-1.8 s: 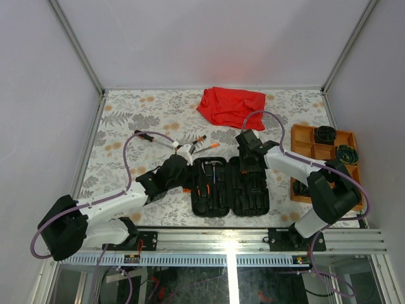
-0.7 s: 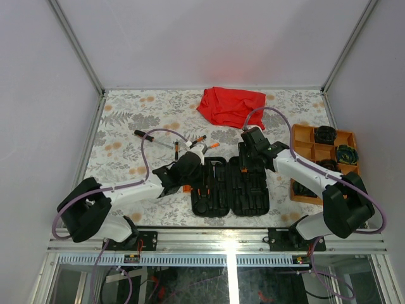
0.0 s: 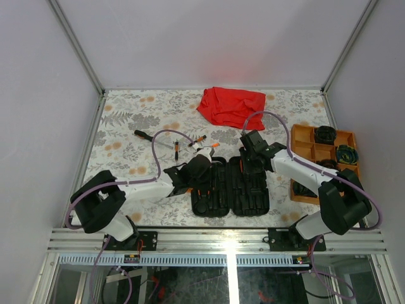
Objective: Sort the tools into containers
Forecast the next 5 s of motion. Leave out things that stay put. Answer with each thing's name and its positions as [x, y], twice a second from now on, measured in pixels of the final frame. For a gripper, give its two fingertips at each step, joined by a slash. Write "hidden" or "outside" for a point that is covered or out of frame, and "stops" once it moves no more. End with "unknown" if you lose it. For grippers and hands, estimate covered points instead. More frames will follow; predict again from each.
black tool case: [230, 187] [230, 187] [232, 184] [232, 184] [227, 186] [220, 189] stops
orange-handled screwdriver: [244, 173] [244, 173] [243, 170] [243, 170] [239, 173] [235, 175] stops
robot's left gripper: [213, 184]/[221, 185] [214, 186]/[222, 187] [215, 186]/[223, 186] [215, 185]/[220, 186] [210, 187]/[216, 188] [201, 187]/[211, 189] [211, 183]/[221, 186] [215, 187]/[220, 188] stops
robot's right gripper: [244, 171]/[248, 171] [244, 173]/[246, 173] [244, 169]/[245, 169] [244, 168]/[248, 168] [245, 167]/[250, 167] [245, 166]/[250, 165] [245, 167]/[250, 166] [243, 171]/[248, 170] [235, 177]/[239, 177] [233, 179]/[235, 179] [234, 174]/[236, 174]

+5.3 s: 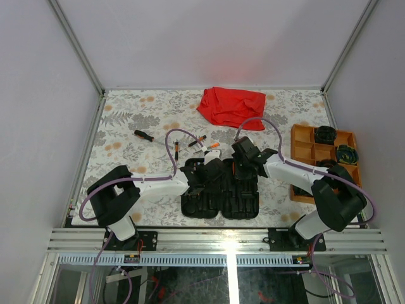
robot's left gripper: [217, 187]/[222, 187] [217, 187]/[222, 187] [218, 188]/[223, 188] [219, 188]/[223, 188] [219, 187]/[223, 188] [216, 185]/[222, 187] [189, 151]/[198, 151] [169, 155]/[180, 152] [148, 153]/[166, 142] [137, 150]/[154, 135] [141, 142]/[156, 128]
robot's right gripper: [235, 177]/[237, 177] [236, 176]/[236, 176] [237, 179]/[237, 179] [236, 181]/[236, 181] [237, 180]/[237, 180] [233, 180]/[237, 179] [234, 176]/[242, 176] [244, 185]/[250, 185] [241, 176]/[248, 176] [241, 172]/[252, 171] [242, 182]/[253, 183]

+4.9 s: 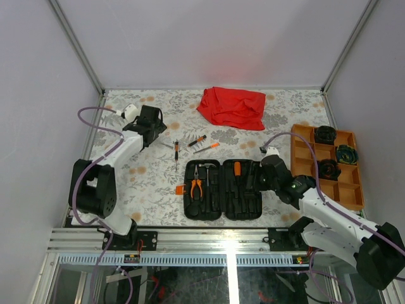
long black-handled screwdriver: [152, 139] [152, 139] [152, 139] [152, 141] [155, 148] [170, 153] [184, 157] [197, 161] [204, 163] [206, 162] [220, 155]
robot's left gripper: [141, 143]/[156, 128] [139, 142]/[152, 129] [139, 143]/[150, 132] [143, 139]/[146, 136] [148, 146]/[150, 144] [157, 145]/[160, 142] [185, 153]/[189, 152] [198, 153]/[201, 153] [206, 157]/[209, 157] [206, 156]/[208, 156] [201, 149]/[211, 149]
robot's right gripper: [242, 181]/[252, 181] [243, 181]/[253, 182] [245, 185]/[255, 185] [249, 182]/[260, 183] [253, 176]/[264, 177] [245, 169]/[258, 169] [230, 169]/[242, 166] [204, 176]/[212, 171] [201, 173]/[206, 170] [200, 170]/[200, 169] [216, 157]/[216, 157]

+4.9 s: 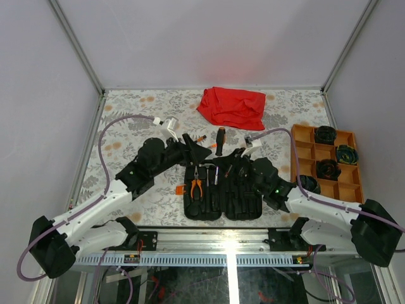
long black-handled screwdriver: [219, 153] [226, 166] [223, 182] [231, 188] [236, 185] [236, 183] [234, 179] [228, 170] [224, 165] stops
robot's left gripper: [201, 150]/[211, 150] [189, 147]/[202, 147] [197, 148]/[210, 150] [211, 165]/[221, 171] [223, 182]/[231, 190] [226, 190]/[231, 195] [225, 187]/[229, 190] [218, 179]/[223, 182] [216, 174]/[221, 177] stops
robot's right gripper: [214, 159]/[214, 159] [222, 165]/[222, 165] [218, 179]/[218, 179] [234, 184]/[234, 184] [239, 179]/[239, 179] [239, 178]/[239, 177] [239, 178]/[237, 174] [237, 179]/[240, 166] [234, 161]/[245, 154] [229, 160]/[235, 164] [222, 160]/[225, 164]

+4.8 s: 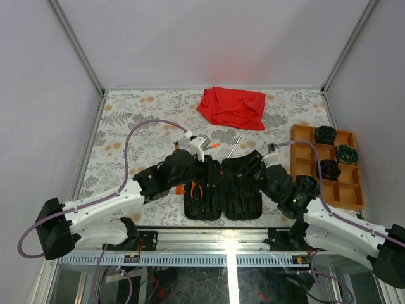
black tool case: [223, 190] [223, 190] [223, 190] [223, 190] [223, 190] [223, 190] [223, 190] [223, 190] [223, 190] [223, 190] [214, 191]
long black-handled screwdriver: [224, 163] [225, 163] [236, 166] [238, 178] [234, 191] [234, 194] [231, 195] [229, 195] [229, 195] [229, 195] [220, 198]
robot's left gripper: [218, 173]/[223, 175] [219, 172]/[224, 174] [217, 170]/[227, 174] [203, 159]/[214, 160] [203, 167]/[214, 167] [205, 170]/[214, 170] [205, 170]/[215, 171] [205, 170]/[215, 171] [203, 173]/[212, 173] stops
robot's right gripper: [224, 160]/[228, 164] [221, 164]/[223, 166] [229, 166]/[231, 167] [235, 181]/[238, 182] [232, 194]/[235, 194] [232, 198]/[235, 198] [229, 198]/[234, 199] [231, 196]/[237, 197] [247, 187]/[254, 187] [252, 191]/[262, 192] [244, 199]/[252, 200]

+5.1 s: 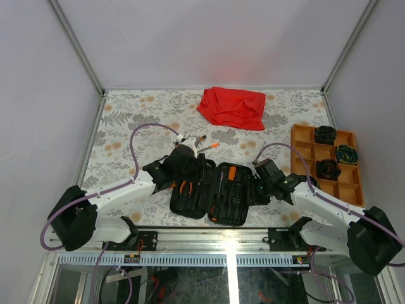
robot's left gripper: [201, 174]/[210, 175] [207, 187]/[215, 190] [214, 199]/[219, 201] [215, 203]/[219, 204] stops
robot's right gripper: [242, 203]/[249, 203] [246, 188]/[254, 189] [242, 187]/[250, 188] [242, 187]/[249, 188] [236, 177]/[242, 178] [230, 173]/[236, 173] [226, 174]/[229, 175] [221, 173]/[223, 174] [220, 173]/[222, 173] [219, 173]/[220, 173] [221, 171]/[222, 171]

